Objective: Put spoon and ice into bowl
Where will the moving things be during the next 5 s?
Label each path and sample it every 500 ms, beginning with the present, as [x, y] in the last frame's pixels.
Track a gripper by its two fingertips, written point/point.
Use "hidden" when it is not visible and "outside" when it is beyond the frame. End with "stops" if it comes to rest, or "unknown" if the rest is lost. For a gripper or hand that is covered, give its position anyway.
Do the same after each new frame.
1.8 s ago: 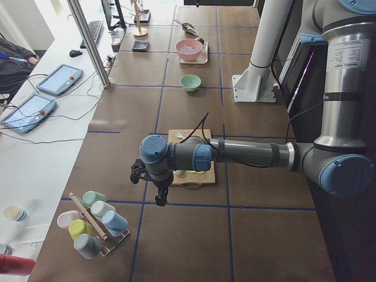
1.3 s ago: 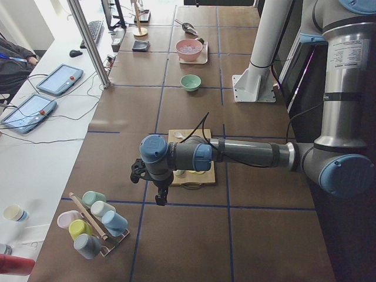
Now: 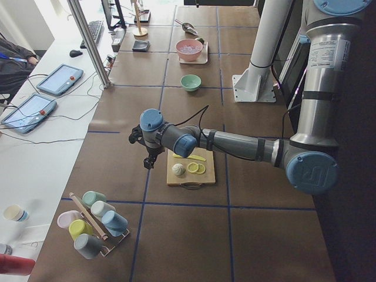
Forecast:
white spoon: hidden hidden [186, 139] [186, 139] [186, 139] [186, 139] [187, 134] [187, 120] [188, 107] [190, 91] [192, 75]
robot's left gripper: [153, 166]/[163, 151] [166, 152]/[175, 139] [171, 148]/[182, 137] [175, 145]/[185, 135] [178, 144]/[188, 134] [180, 143]/[188, 135] [183, 141]/[186, 138] [184, 137]/[186, 136] [185, 116]/[186, 114] [192, 88]/[193, 86] [192, 76]/[193, 74]

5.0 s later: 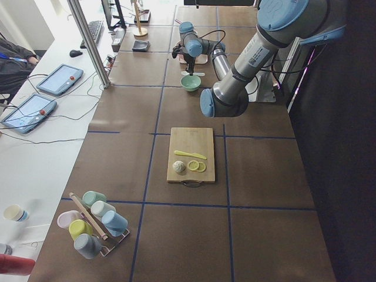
white spoon: [192, 74] [193, 78] [194, 83] stops
robot's left gripper: [192, 76]/[193, 74] [193, 80]/[193, 79] [193, 84]/[195, 79] [192, 86]/[196, 77] [183, 102]/[188, 92] [163, 132]/[172, 120] [160, 165]/[168, 148] [171, 199]/[178, 178] [176, 211]/[181, 189] stops
robot's right gripper: [201, 11]/[200, 6] [201, 11]/[200, 6] [201, 11]/[200, 7] [198, 11]/[197, 6] [196, 10]/[195, 6] [196, 11]/[195, 6] [196, 10]/[195, 6] [195, 10]/[195, 6] [192, 11]/[192, 7] [189, 19]/[187, 15] [190, 34]/[188, 29]

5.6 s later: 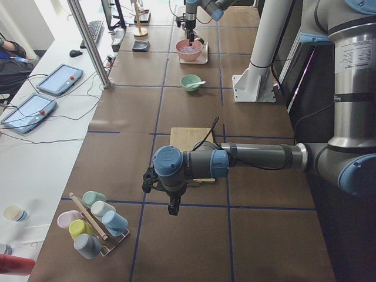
clear ice cube: [192, 50] [192, 50] [192, 50] [191, 49] [188, 51] [186, 59] [186, 68] [188, 74] [191, 80] [192, 84] [192, 85]
robot's right gripper: [193, 48]/[191, 42] [194, 53]/[192, 47] [195, 54]/[193, 49] [194, 53]/[193, 51] [190, 54]/[190, 52] [188, 61]/[189, 59] [188, 76]/[189, 74] [192, 84]/[193, 81] [194, 85]/[195, 83] stops

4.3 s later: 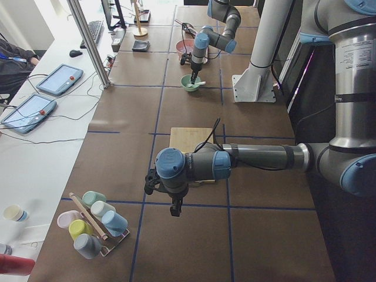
robot's right gripper: [195, 86]/[196, 84] [194, 87]/[196, 83] [192, 86]/[194, 78] [182, 69]/[184, 61] [176, 42]/[177, 35] [184, 19]/[182, 13] [197, 7]/[194, 2] [203, 6]/[201, 1] stops

